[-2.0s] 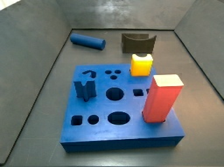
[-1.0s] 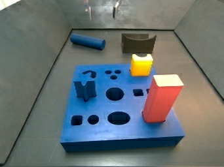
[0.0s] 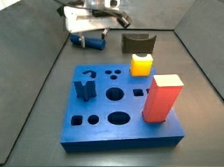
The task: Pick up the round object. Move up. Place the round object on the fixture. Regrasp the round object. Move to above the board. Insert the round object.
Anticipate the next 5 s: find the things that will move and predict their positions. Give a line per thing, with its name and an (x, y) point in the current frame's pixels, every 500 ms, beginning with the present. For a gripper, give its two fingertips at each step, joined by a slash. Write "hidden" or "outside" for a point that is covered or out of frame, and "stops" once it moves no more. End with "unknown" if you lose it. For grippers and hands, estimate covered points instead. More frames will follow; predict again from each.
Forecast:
blue cylinder: (88, 41) (91, 42) (91, 42) (92, 40) (93, 34) (92, 22) (91, 9) (92, 0) hidden hidden hidden
gripper: (103, 43)/(86, 46) (99, 46)/(89, 48) (98, 46)/(90, 48) (99, 46)/(92, 48) (100, 38)/(92, 40) (99, 28)/(91, 29) (99, 14)/(90, 15) (100, 1)/(90, 2) outside outside outside

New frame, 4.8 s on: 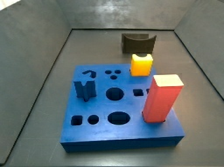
blue cylinder: hidden hidden hidden (141, 6) (140, 8) (140, 20) (140, 29) (139, 33) stops
gripper: outside (138, 7)/(127, 7) (147, 7)/(135, 8) (150, 7)/(138, 7) (150, 7)/(138, 7) (147, 24)/(136, 24) (150, 36)/(131, 36) (156, 23)/(131, 23) (160, 5)/(133, 4) outside outside

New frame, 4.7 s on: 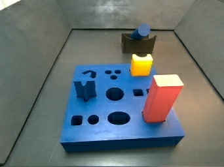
blue cylinder: (139, 33) (139, 33) (139, 33) (139, 33) (139, 33) (139, 33) (139, 33) (139, 33) (139, 33) (142, 27) (147, 12)
gripper: outside outside outside outside outside outside outside (156, 18)/(132, 19) (153, 34)/(131, 34) (150, 27)/(140, 28) (156, 11)/(144, 11)

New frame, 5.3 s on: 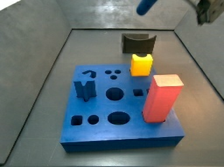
blue cylinder: (149, 2) hidden hidden hidden (110, 0) (109, 0) (113, 5) (115, 21) (116, 44) (116, 51) (115, 58)
gripper: outside outside outside outside outside outside outside outside (129, 31)/(108, 30) (126, 49)/(105, 49) (128, 50)/(107, 50)

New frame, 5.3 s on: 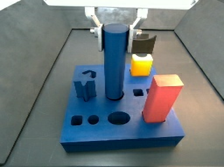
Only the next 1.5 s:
blue cylinder: (115, 62) (119, 64) (115, 71) (111, 79)
blue board with shaped holes: (120, 106) (120, 106) (117, 106) (114, 106)
red rectangular peg: (162, 99) (162, 99) (158, 99) (155, 99)
blue star peg: (85, 88) (85, 88) (83, 88) (80, 88)
gripper: (127, 50)/(107, 50) (131, 53)/(111, 52) (124, 58)/(104, 57) (120, 71)/(102, 70)

